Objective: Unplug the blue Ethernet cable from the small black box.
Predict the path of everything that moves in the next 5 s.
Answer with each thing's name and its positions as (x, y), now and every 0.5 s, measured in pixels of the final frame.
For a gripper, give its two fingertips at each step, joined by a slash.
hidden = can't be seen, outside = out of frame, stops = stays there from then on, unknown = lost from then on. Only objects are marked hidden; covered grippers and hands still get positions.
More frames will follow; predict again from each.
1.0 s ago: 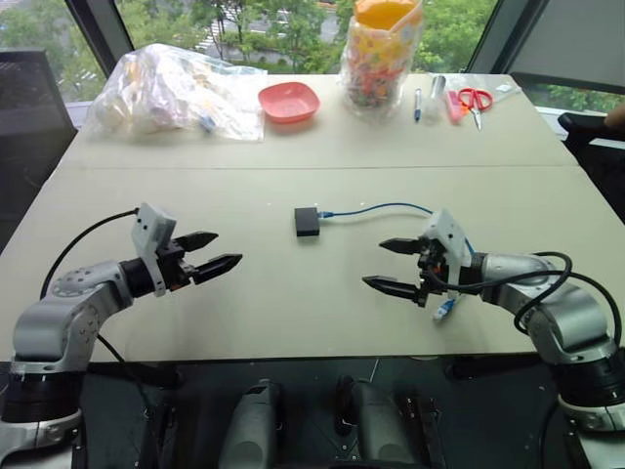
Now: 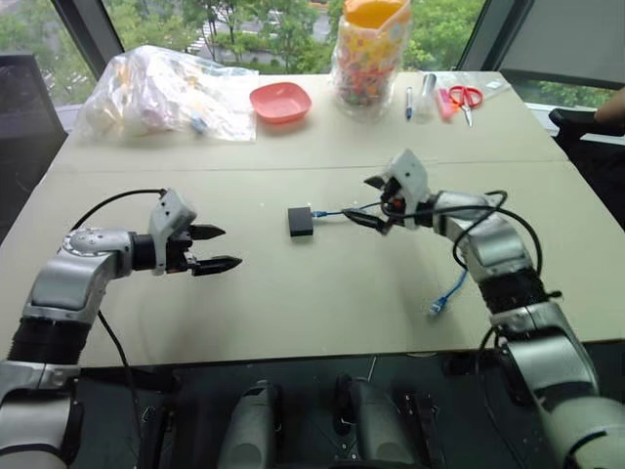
small black box: (300, 222) (296, 219) (296, 197) (296, 145) (301, 145) (289, 138) (304, 143) (310, 147) (296, 143) (256, 124) (310, 157)
blue Ethernet cable: (408, 239) (404, 238) (402, 228) (403, 200) (403, 200) (396, 195) (404, 192) (409, 192) (422, 194) (459, 197) (447, 203)
left gripper: (242, 260)/(226, 232) (240, 250)/(223, 222) (247, 219)/(229, 199) (280, 148)/(267, 143) (293, 152)/(285, 145) (283, 145)/(278, 140) (297, 151)/(292, 147) (303, 154)/(297, 151) (289, 150)/(284, 147) (250, 134)/(244, 129) (310, 165)/(301, 158)
right gripper: (342, 211)/(363, 181) (313, 222)/(327, 198) (316, 196)/(317, 191) (317, 142)/(317, 132) (322, 143)/(323, 133) (333, 165)/(351, 157) (329, 145)/(336, 141) (329, 136)/(332, 132) (343, 135)/(346, 129) (402, 139)/(405, 132) (388, 179)/(394, 172)

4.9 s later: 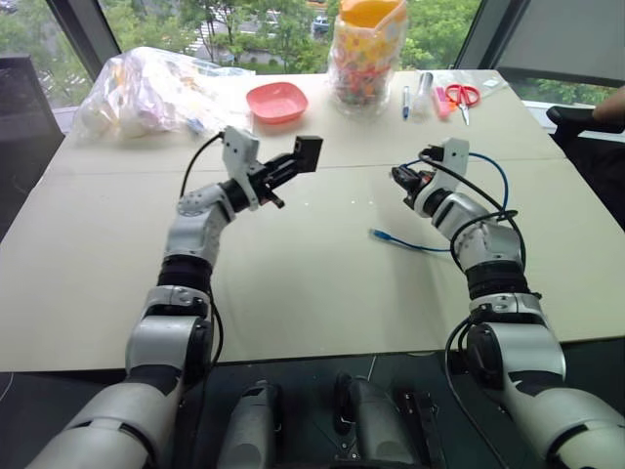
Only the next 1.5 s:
small black box: (308, 153) (322, 174) (328, 182) (331, 184)
blue Ethernet cable: (449, 201) (440, 210) stops
left gripper: (307, 161)/(298, 154) (321, 181)/(313, 174) (321, 202)/(304, 186) (307, 222)/(286, 199)
right gripper: (392, 173)/(394, 167) (372, 204)/(394, 191) (366, 219)/(397, 202) (369, 228)/(400, 209)

